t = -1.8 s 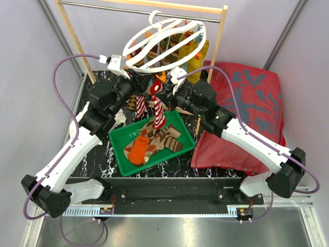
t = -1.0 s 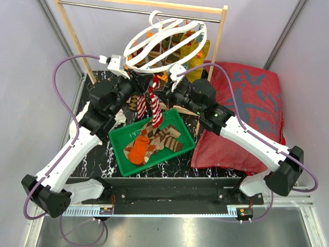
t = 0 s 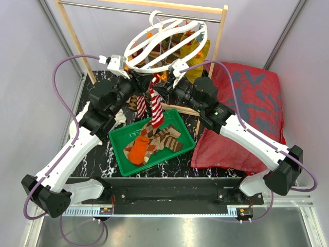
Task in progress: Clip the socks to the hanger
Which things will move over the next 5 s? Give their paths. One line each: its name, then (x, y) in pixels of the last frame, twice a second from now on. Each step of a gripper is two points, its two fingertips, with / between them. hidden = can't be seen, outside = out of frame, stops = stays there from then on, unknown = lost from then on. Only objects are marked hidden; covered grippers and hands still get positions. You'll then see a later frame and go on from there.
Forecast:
white round clip hanger: (166, 45) (163, 47) (162, 48) (162, 48) (162, 49) stops
red and white striped sock: (157, 102) (149, 95) (149, 99) (151, 96) (152, 99) (147, 99) (142, 99) (138, 99) (141, 98) stops
robot's left gripper: (147, 74)/(152, 75) (138, 73)/(149, 73) (132, 72)/(143, 73) (131, 76)/(142, 77) (136, 74)/(147, 77) (135, 72)/(142, 73) (138, 76)/(142, 75) (140, 76)/(140, 76) (139, 74)/(139, 74) stops
robot's right gripper: (154, 86)/(154, 86) (155, 90)/(163, 82) (156, 87)/(164, 77) (151, 78)/(157, 70) (150, 78)/(153, 74) (143, 82)/(146, 79) (141, 81)/(145, 79) (137, 91)/(146, 82) (146, 88)/(155, 79) (141, 90)/(147, 81) (143, 81)/(144, 80)

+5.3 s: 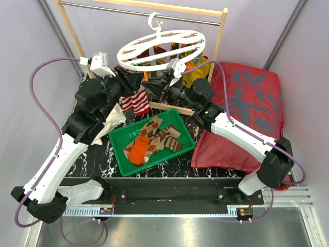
orange sock: (140, 148) (140, 148) (140, 148) (140, 148) (140, 148) (140, 148) (140, 148) (141, 147) (148, 138) (159, 129) (164, 134)
robot's left gripper: (136, 75)/(143, 73) (133, 75)/(146, 76) (139, 73)/(148, 73) (142, 72)/(146, 72) (141, 72)/(145, 72) (145, 76)/(148, 77) stops
robot's right gripper: (144, 80)/(144, 80) (144, 81)/(144, 81) (144, 81)/(144, 81) (145, 81)/(145, 81) (149, 105)/(158, 95) (162, 134)/(171, 125) (154, 140)/(161, 133) (143, 142)/(145, 139) (153, 130)/(153, 130) (157, 124)/(157, 124) (173, 135)/(179, 133)

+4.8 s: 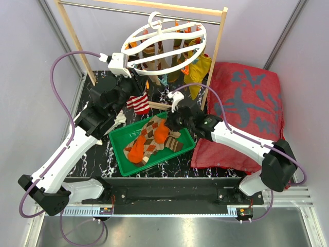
orange sock: (161, 132) (169, 136) (171, 137) (170, 137) (169, 138) (161, 118) (154, 104) (153, 100) stops
robot's right gripper: (166, 124)/(166, 124) (177, 134)/(184, 130) (161, 133)/(163, 129) (162, 141)/(162, 140) (162, 136)/(162, 136) (159, 113)/(159, 113) (153, 97)/(153, 97) (152, 94)/(152, 94) (152, 93)/(152, 93) (153, 91)/(153, 91) (153, 90)/(153, 90)

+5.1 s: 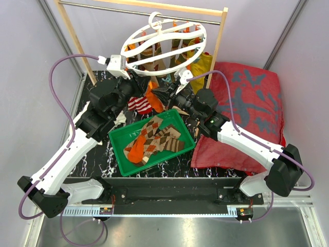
white round clip hanger: (163, 46) (159, 49) stops
red and white striped sock: (143, 99) (141, 98) (137, 97) (138, 97) (137, 98) (139, 96) (139, 99) (133, 94) stops
orange sock: (154, 98) (148, 90) (145, 88) (144, 90) (142, 90) (146, 87) (142, 90) (138, 92) (138, 91) (136, 91) (135, 91)
robot's left gripper: (146, 76)/(149, 77) (144, 78)/(149, 79) (141, 77)/(147, 78) (137, 78)/(144, 79) (132, 80)/(140, 81) (132, 83)/(140, 85) (136, 83)/(144, 85) (142, 77)/(149, 77) (145, 75)/(147, 75) (144, 73)/(144, 73) (143, 71)/(143, 71)
robot's right gripper: (153, 89)/(153, 89) (150, 89)/(154, 85) (161, 91)/(172, 79) (157, 77)/(168, 64) (154, 79)/(160, 70) (154, 77)/(158, 71) (154, 76)/(156, 73) (145, 79)/(149, 76) (145, 79)/(149, 76) (140, 90)/(150, 80) (148, 87)/(157, 76)

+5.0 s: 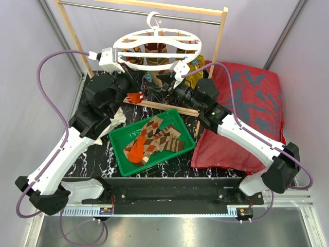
orange sock: (136, 151) (136, 151) (136, 151) (136, 151) (136, 151) (136, 151) (136, 151) (136, 151) (136, 151) (141, 145) (150, 127)
robot's left gripper: (143, 71)/(143, 71) (143, 70)/(143, 70) (142, 72)/(147, 71) (136, 73)/(150, 74) (142, 71)/(153, 72) (148, 68)/(152, 69) (147, 68)/(151, 69) (146, 69)/(149, 70) stops
robot's right gripper: (148, 87)/(156, 76) (144, 83)/(148, 75) (146, 78)/(146, 78) (147, 77)/(147, 77) (148, 77)/(148, 77) (149, 77)/(149, 77) (153, 101)/(160, 93) (142, 143)/(146, 136) (135, 144)/(141, 140) (145, 142)/(145, 142) (152, 125)/(152, 125)

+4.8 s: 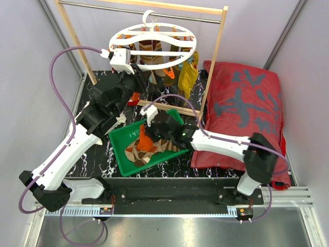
orange sock: (134, 89) (133, 89) (134, 90) (136, 91) (137, 92) stops
orange sock: (145, 139) (157, 111) (157, 98) (156, 95) (156, 93) (156, 92) (155, 93) (155, 91) (156, 89) stops
robot's left gripper: (145, 71)/(149, 71) (145, 70)/(149, 70) (149, 71)/(152, 71) (152, 71)/(155, 71) (155, 72)/(158, 72) (155, 71)/(159, 71) (157, 71)/(160, 71) (154, 72)/(164, 72) (152, 73)/(164, 74) (150, 73)/(163, 74) (148, 73)/(161, 73)
robot's right gripper: (146, 132)/(146, 132) (162, 107)/(162, 107) (162, 92)/(162, 92) (160, 89)/(160, 89) (162, 86)/(162, 86) (161, 86)/(161, 86) (160, 85)/(160, 85) (162, 84)/(162, 84) (161, 84)/(165, 80) (160, 90)/(172, 80) (169, 96)/(184, 84)

